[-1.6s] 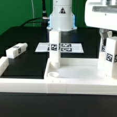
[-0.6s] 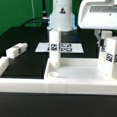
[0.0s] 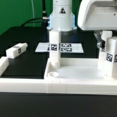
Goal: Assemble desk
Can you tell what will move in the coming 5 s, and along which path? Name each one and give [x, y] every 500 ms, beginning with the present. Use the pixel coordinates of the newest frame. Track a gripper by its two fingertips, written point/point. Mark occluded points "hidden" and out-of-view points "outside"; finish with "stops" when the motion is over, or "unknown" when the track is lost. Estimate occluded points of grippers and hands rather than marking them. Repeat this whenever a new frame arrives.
gripper: [104, 47]/outside [105, 47]/outside [109, 47]/outside [108, 47]/outside [109, 46]/outside [109, 46]/outside [105, 45]/outside [103, 46]/outside [103, 47]/outside [103, 48]/outside [108, 47]/outside

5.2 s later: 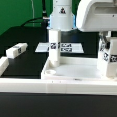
gripper: [108, 47]/outside [107, 46]/outside [107, 47]/outside [109, 47]/[116, 50] [106, 46]/outside [101, 46]/outside [100, 48]/outside [102, 49]/outside [105, 49]/outside [107, 49]/[116, 49] [107, 48]/outside

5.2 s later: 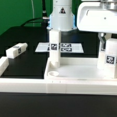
gripper: [108, 49]/outside [109, 48]/outside [111, 48]/outside [104, 47]/outside [103, 48]/outside [102, 50]/outside [102, 51]/outside [107, 50]/[116, 50] [107, 49]/outside [108, 49]/outside [111, 49]/outside

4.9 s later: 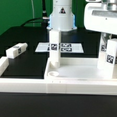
white square desk leg: [112, 59] [112, 59] [112, 59] [112, 59] [112, 59] [112, 59] [112, 59] [111, 59] [111, 59] [101, 58] [103, 57]
white desk top with legs: [81, 69] [81, 69] [81, 69] [81, 69] [81, 69] [81, 69] [81, 69] [80, 68] [80, 68] [76, 65] [76, 66]
gripper: [110, 49]/outside [109, 48]/outside [104, 48]/outside [103, 49]/outside [102, 50]/outside [102, 51]/outside [103, 52]/outside [107, 51]/[116, 51] [105, 51]/[116, 51] [98, 50]/[109, 52] [91, 49]/[111, 53]

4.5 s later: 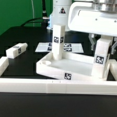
white square desk leg: [101, 58] [103, 57] [105, 57] [106, 56] stops
gripper: [98, 50]/[109, 52] [91, 49]/[111, 53] [73, 40]/[96, 44] [72, 40]/[96, 44] [30, 34]/[50, 37] [23, 34]/[43, 37] [3, 35]/[20, 38] outside/[12, 39] outside/[9, 44] outside/[14, 45] [4, 43]/[18, 44]

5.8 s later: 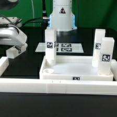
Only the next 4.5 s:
white square desk leg: [16, 50] [16, 50] [16, 50] [16, 50] [16, 50] [16, 50] [16, 49] [16, 47] [17, 43] [18, 40]
gripper: [4, 47]/[18, 48] [5, 46]/[18, 49] [4, 47]/[17, 50] [5, 49]/[19, 51] [6, 50]/[20, 52] [8, 50]/[16, 51] [8, 50]/[14, 51] [11, 41]/[17, 43] [8, 40]/[15, 42] [14, 33]/[21, 34]

